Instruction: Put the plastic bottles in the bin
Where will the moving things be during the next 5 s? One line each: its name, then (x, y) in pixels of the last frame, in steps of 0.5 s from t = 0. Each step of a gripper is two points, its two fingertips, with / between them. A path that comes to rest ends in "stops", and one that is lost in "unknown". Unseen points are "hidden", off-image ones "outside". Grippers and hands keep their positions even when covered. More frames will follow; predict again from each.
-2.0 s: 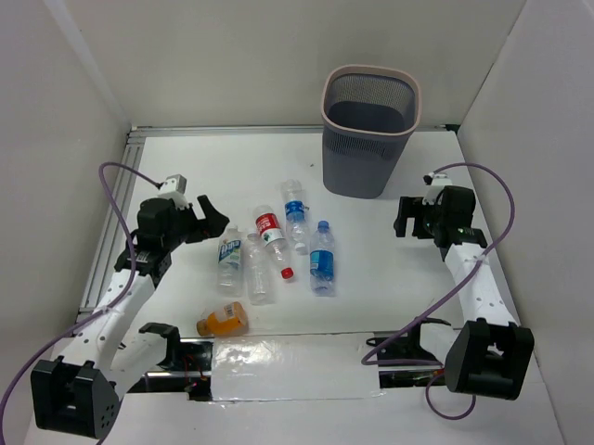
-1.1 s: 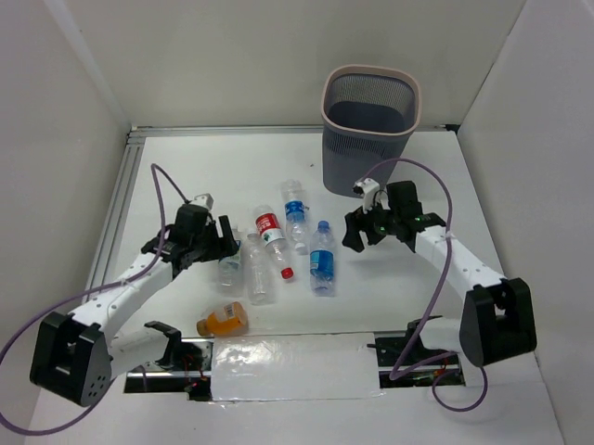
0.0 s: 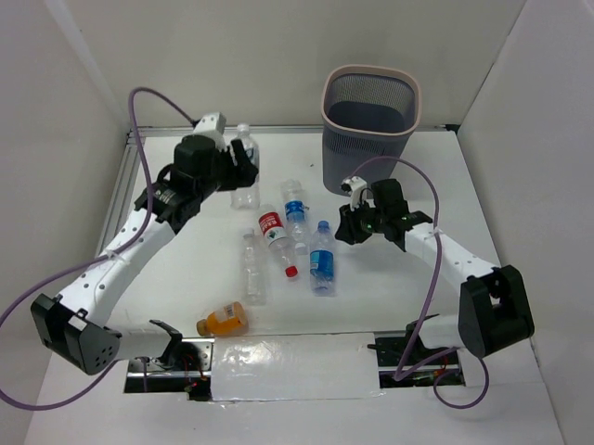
clear bottle with green-and-blue label: (245, 168) (323, 82) (363, 81) (375, 138) (362, 153) (362, 153) (362, 153) (362, 153) hidden hidden hidden
blue-label bottle with blue cap: (322, 260) (322, 260) (322, 260) (322, 260) (324, 258) (331, 249) (337, 181) (352, 82) (354, 139) hidden hidden
clear unlabelled bottle: (251, 268) (258, 269) (254, 266) (254, 267) (257, 269) (258, 269) (255, 267) (250, 266) (249, 265) (245, 245) (280, 172)
robot's left gripper: (234, 171)/(257, 169) (314, 83)/(332, 83) (350, 80)/(369, 77) (343, 73)/(370, 74) (240, 162)/(275, 166) (233, 250)/(265, 252) (233, 266)/(264, 268) (236, 267)/(266, 268) (235, 271)/(260, 272) (241, 251)/(261, 251) (270, 137)/(292, 136)
robot's right gripper: (335, 236)/(340, 233) (338, 244)/(345, 239) (338, 252)/(351, 241) (327, 257)/(343, 247) (314, 250)/(337, 243) (318, 246)/(333, 242) (298, 201)/(308, 186) (346, 68)/(365, 61) (363, 77)/(392, 70) (322, 181)/(331, 161) (334, 237)/(340, 228)

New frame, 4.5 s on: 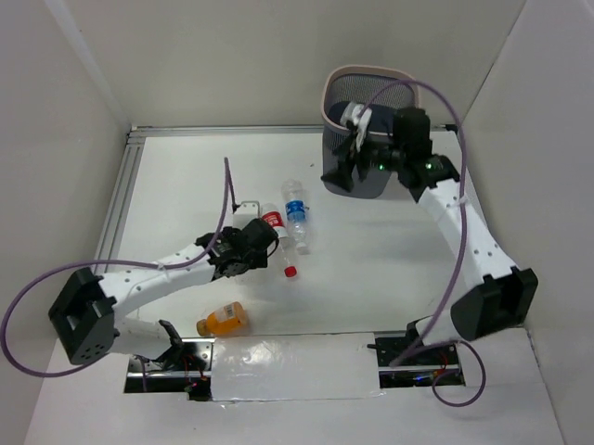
clear unlabelled bottle: (244, 247) (279, 174) (315, 101) (344, 70) (364, 116) (368, 144) (368, 144) hidden hidden hidden hidden
blue-label bottle with white cap: (296, 216) (296, 216) (296, 216) (296, 216) (296, 216) (297, 215) (298, 213) (290, 187) (305, 111) (337, 92) (380, 61)
red-label bottle with red cap: (278, 238) (278, 238) (278, 238) (278, 238) (278, 238) (275, 239) (271, 241) (265, 243) (255, 247) (252, 248) (250, 248)
robot's left gripper: (240, 255)/(260, 255) (267, 146)/(289, 145) (315, 89)/(329, 85) (340, 78)/(354, 73) (346, 92)/(370, 90) (276, 110)/(308, 110) (219, 230)/(250, 225) (229, 252)/(258, 245) (240, 255)/(268, 246) (241, 257)/(269, 249) (240, 260)/(266, 251)
robot's right gripper: (323, 175)/(334, 152) (335, 235)/(339, 228) (330, 256)/(339, 239) (332, 262)/(341, 244) (324, 258)/(338, 238) (293, 229)/(314, 215) (288, 222)/(312, 212) (289, 222)/(304, 214) (303, 116)/(316, 102) (325, 110)/(340, 103) (366, 64)/(385, 60)

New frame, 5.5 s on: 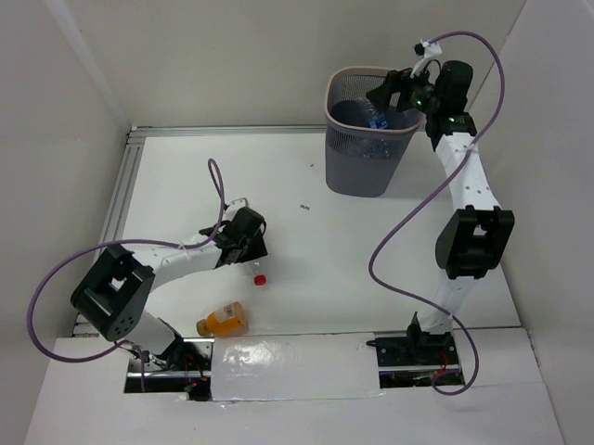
blue-label bottle with white cap: (374, 116) (376, 120) (376, 120) (377, 120) (380, 120) (386, 121) (386, 121) (386, 121) (386, 121) (386, 121) hidden
red-label bottle with red cap: (250, 246) (288, 138) (331, 71) (347, 77) (353, 111) (359, 114) stops
small orange bottle: (224, 320) (224, 320) (224, 320) (224, 320) (224, 320) (224, 320) (224, 320) (224, 322) (221, 315) (248, 206) (306, 94)
robot's left gripper: (249, 253)/(264, 249) (287, 146)/(302, 145) (337, 80)/(348, 77) (347, 84)/(364, 79) (347, 82)/(373, 79) (262, 125)/(295, 127) (173, 231)/(203, 223) (166, 236)/(198, 227) (164, 236)/(195, 227) (169, 213)/(199, 212) (209, 212)/(238, 215)
robot's right gripper: (368, 93)/(393, 85) (387, 131)/(387, 131) (369, 212)/(369, 212) (363, 246)/(367, 239) (354, 257)/(364, 236) (320, 295)/(310, 264) (259, 316)/(242, 289) (244, 336)/(230, 308) (233, 325)/(229, 303) (250, 210)/(255, 189) (319, 104)/(338, 88)

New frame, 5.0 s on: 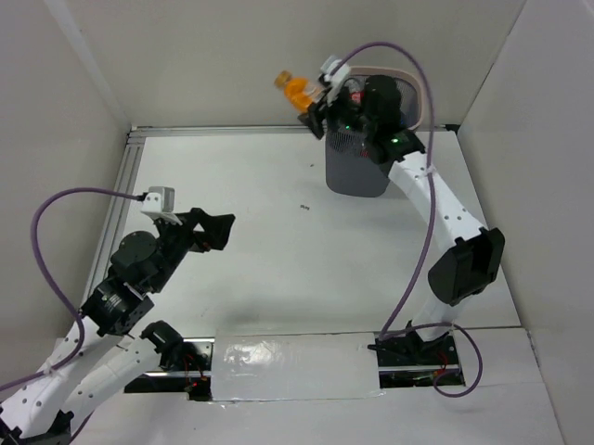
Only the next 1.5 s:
small orange bottle: (301, 93) (370, 117) (352, 141) (351, 142)
robot's left gripper: (204, 212)/(234, 214) (230, 222)/(258, 227) (237, 221)/(265, 226) (244, 218)/(271, 223)
robot's right gripper: (300, 116)/(317, 97) (368, 95)/(397, 80) (365, 74)/(399, 62) (385, 177)/(421, 168)

